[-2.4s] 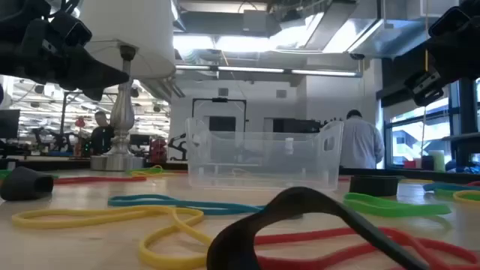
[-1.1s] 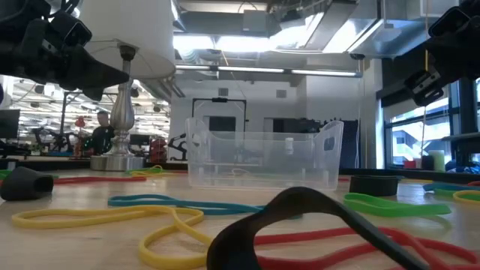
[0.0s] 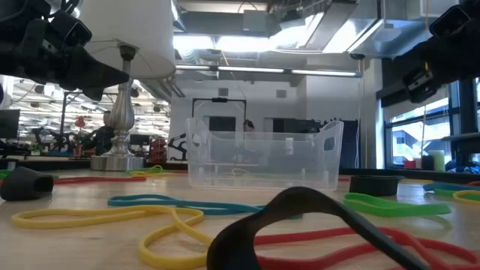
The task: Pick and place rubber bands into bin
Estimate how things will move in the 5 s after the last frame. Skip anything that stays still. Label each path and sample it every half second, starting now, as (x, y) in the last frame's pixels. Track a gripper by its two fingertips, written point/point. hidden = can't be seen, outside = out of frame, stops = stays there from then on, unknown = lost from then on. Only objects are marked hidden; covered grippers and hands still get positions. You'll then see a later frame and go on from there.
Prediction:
wide black rubber band: (374, 185) (374, 185) (374, 185) (374, 185) (374, 185) (385, 179) (346, 102) (291, 73) (266, 148) (265, 175) (263, 175)
robot's right gripper: (420, 48)/(419, 48) (378, 37)/(378, 37) (343, 60)/(342, 60) (378, 112)/(370, 115) (393, 156)/(375, 156) (394, 202)/(387, 198) (389, 85)/(389, 85) (273, 69)/(273, 69) (272, 155)/(273, 155) (275, 146)/(278, 147) (287, 53)/(289, 56)

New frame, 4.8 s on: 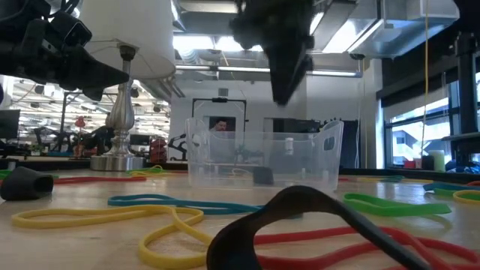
red rubber band: (97, 180) (97, 180) (97, 180) (97, 180) (97, 180) (97, 180) (97, 180) (98, 180) (99, 180) (124, 115) (214, 76)
robot's left gripper: (128, 79)/(128, 79) (128, 79)/(128, 79) (129, 75)/(129, 75) (132, 79)/(132, 79) (140, 39)/(140, 38) (158, 56)/(158, 56) (135, 122)/(135, 121) (110, 170)/(114, 176) (102, 181)/(102, 181) (128, 79)/(128, 79) (227, 49)/(227, 49)
robot's right gripper: (279, 100)/(283, 104) (332, 34)/(332, 35) (364, 77)/(364, 78) (386, 114)/(386, 114) (385, 114)/(385, 114) (391, 116)/(391, 116) (402, 101)/(401, 101) (405, 99)/(405, 99) (402, 95)/(401, 96) (400, 94)/(400, 94) (398, 93)/(397, 93)

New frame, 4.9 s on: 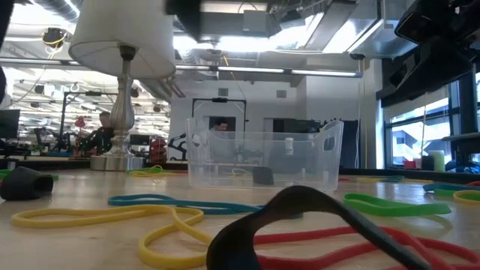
red rubber band: (198, 63) (256, 113) (246, 150) (236, 175) stops
green rubber band: (287, 177) (287, 177) (287, 177) (287, 177) (287, 177) (287, 177) (287, 177) (287, 177) (298, 176) (310, 158) (293, 108)
robot's left gripper: (201, 44)/(201, 44) (251, 92)/(251, 92) (244, 122)/(244, 123) (230, 69)/(230, 69) (171, 63)/(171, 63) (133, 73)/(133, 73) stops
robot's right gripper: (398, 93)/(397, 94) (398, 93)/(397, 94) (398, 93)/(398, 94) (393, 86)/(392, 86) (339, 47)/(339, 47) (301, 87)/(302, 88) (300, 133)/(307, 134) (309, 167)/(317, 166) (323, 186)/(329, 186) (317, 153)/(317, 153) (285, 86)/(285, 86)

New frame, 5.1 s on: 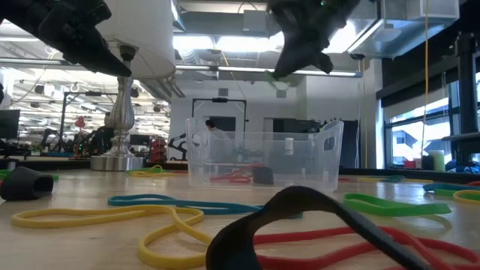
green rubber band: (285, 92) (276, 136) (278, 159) (280, 160) (279, 162) (276, 167) (275, 173) stops
robot's left gripper: (130, 74)/(130, 74) (131, 74)/(131, 74) (131, 74)/(131, 74) (131, 74)/(131, 74) (131, 74)/(131, 74) (131, 75)/(131, 75) (131, 78)/(131, 78) (135, 67)/(135, 67) (156, 52)/(155, 52) (191, 58)/(190, 57) (186, 127)/(179, 123)
robot's right gripper: (274, 78)/(274, 78) (268, 135)/(268, 135) (285, 153)/(288, 154) (288, 152)/(294, 155) (274, 148)/(280, 151) (277, 141)/(282, 143) (271, 140)/(276, 142) (293, 112)/(296, 114) (354, 82)/(354, 83) (387, 74)/(387, 75) (391, 78)/(391, 78)

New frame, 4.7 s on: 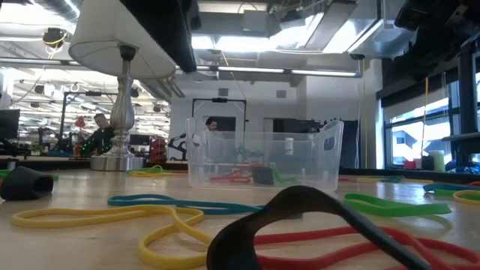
yellow rubber band: (124, 231) (124, 231) (124, 229) (125, 226) (125, 225) (127, 225) (143, 205) (201, 92) (228, 122) (246, 145) (250, 160)
robot's left gripper: (192, 74)/(189, 70) (163, 169)/(151, 171) (154, 223)/(150, 226) (152, 185)/(152, 186) (156, 193)/(150, 197) (171, 193)/(165, 199) (161, 207)/(160, 208) (205, 53)/(205, 53) (245, 69)/(245, 69) (258, 141)/(258, 141) (264, 119)/(267, 119)

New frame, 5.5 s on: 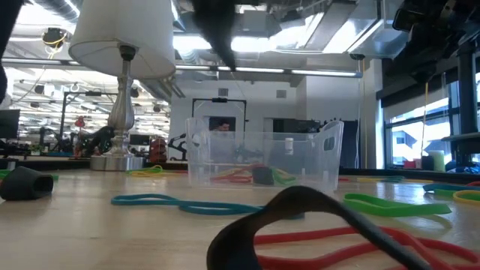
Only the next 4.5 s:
blue rubber band: (385, 178) (385, 178) (385, 178) (385, 178) (385, 178) (385, 178) (364, 148) (333, 113) (297, 84) (298, 112)
robot's left gripper: (230, 70)/(230, 70) (163, 88)/(163, 88) (139, 95)/(139, 95) stops
robot's right gripper: (387, 73)/(386, 74) (329, 46)/(329, 48) (336, 120)/(342, 120) (365, 155)/(375, 153) (369, 178)/(379, 176) (372, 180)/(372, 179) (357, 137)/(357, 137) (321, 82)/(321, 82) (285, 31)/(285, 31) (282, 92)/(282, 92)

